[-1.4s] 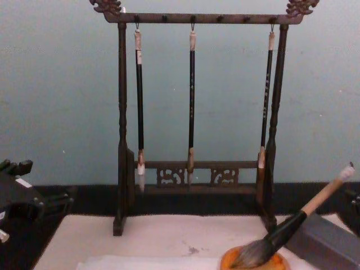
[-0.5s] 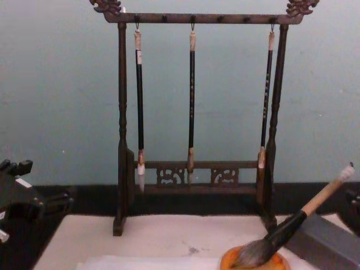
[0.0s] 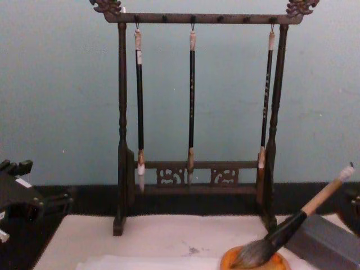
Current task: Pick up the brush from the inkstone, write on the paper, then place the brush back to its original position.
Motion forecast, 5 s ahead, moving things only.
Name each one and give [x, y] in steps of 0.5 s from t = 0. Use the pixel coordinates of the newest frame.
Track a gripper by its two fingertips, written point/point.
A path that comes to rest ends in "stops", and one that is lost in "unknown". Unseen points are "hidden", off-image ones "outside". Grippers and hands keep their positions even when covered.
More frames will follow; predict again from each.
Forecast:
large calligraphy brush with wooden handle: [292, 219] [292, 219] [292, 219] [292, 219] [292, 219] [292, 219] [292, 219] [292, 219] [292, 211] [292, 196] [291, 182]
right gripper: [348, 194]/[359, 170] [348, 183]/[359, 181] [349, 172]/[359, 192] [347, 163]/[358, 201] [332, 162]/[346, 200] [321, 161]/[336, 198] [323, 167]/[334, 192] [326, 172]/[333, 186] [325, 161]/[330, 171] [322, 140]/[327, 150] [319, 119]/[324, 129]

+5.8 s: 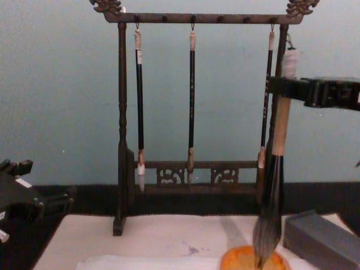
large calligraphy brush with wooden handle: [276, 163] [274, 165] [269, 160] [229, 172] [211, 206] [223, 223] [241, 214] [237, 210] [220, 218] [209, 222] [216, 212]
right gripper: [270, 85]/[280, 84] [265, 88]/[276, 86] [258, 83]/[270, 81] [211, 87]/[225, 83] [189, 120]/[203, 115] [200, 143]/[213, 137] [217, 137]/[230, 131] [213, 133]/[226, 127] [196, 138]/[210, 132] [184, 140]/[199, 134] [195, 130]/[209, 125]

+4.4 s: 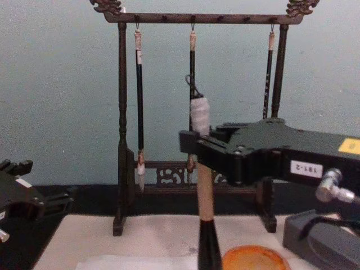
large calligraphy brush with wooden handle: [207, 224] [215, 214] [223, 205] [226, 191] [216, 167] [217, 161] [230, 125] [268, 119] [295, 162] [299, 184] [306, 208]
right gripper: [182, 142]/[197, 136] [193, 132]/[207, 127] [204, 123]/[218, 117] [210, 108]/[224, 103] [201, 81]/[215, 77] [206, 74]/[219, 71] [239, 38]/[249, 41] [301, 38]/[306, 48] [331, 92]/[336, 103] [336, 125]/[342, 135] [340, 151]/[345, 161]

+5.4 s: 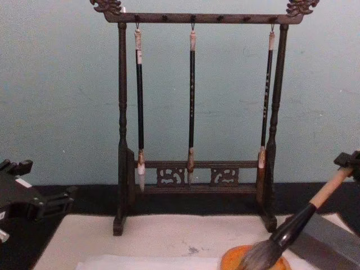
large calligraphy brush with wooden handle: [304, 214] [293, 213] [295, 217] [293, 224] [294, 226] stops
right gripper: [337, 159]/[342, 169] [326, 161]/[331, 171] [330, 167]/[335, 177] [329, 177]/[334, 187] [332, 182]/[336, 191] [331, 182]/[336, 192] [326, 172]/[340, 206] [326, 166]/[342, 206] [333, 166]/[349, 206] outside [326, 130]/[359, 121]

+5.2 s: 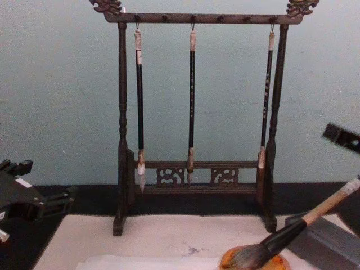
right gripper: [326, 130]/[359, 121] [310, 190]/[356, 180] [312, 207]/[359, 194] [312, 215]/[359, 200] stops

